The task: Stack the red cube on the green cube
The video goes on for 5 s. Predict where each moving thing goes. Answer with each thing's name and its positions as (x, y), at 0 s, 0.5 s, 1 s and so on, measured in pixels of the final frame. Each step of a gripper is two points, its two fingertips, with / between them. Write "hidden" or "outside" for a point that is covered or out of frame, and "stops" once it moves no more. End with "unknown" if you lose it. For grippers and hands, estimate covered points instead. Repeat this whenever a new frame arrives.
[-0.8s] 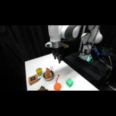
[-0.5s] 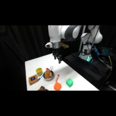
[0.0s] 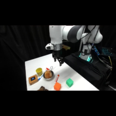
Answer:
gripper: (55, 61)/(60, 65) (53, 65)/(59, 70) (52, 71)/(59, 75) (53, 75)/(61, 80) (53, 79)/(60, 84) (53, 81)/(61, 86) (54, 83)/(61, 87) (54, 84)/(61, 88) (54, 85)/(61, 89) (55, 86)/(60, 88) (56, 86)/(60, 88)

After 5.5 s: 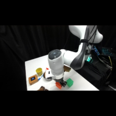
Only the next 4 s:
red cube: (59, 84) (64, 82) (67, 81) (70, 80) (70, 80) stops
gripper: (58, 83)/(62, 86) (62, 80)/(66, 83) (67, 78)/(71, 81) (68, 78)/(72, 81) (69, 79)/(73, 82) (69, 80)/(73, 83) (68, 78)/(74, 83) (67, 76)/(75, 82) (68, 73)/(75, 78)

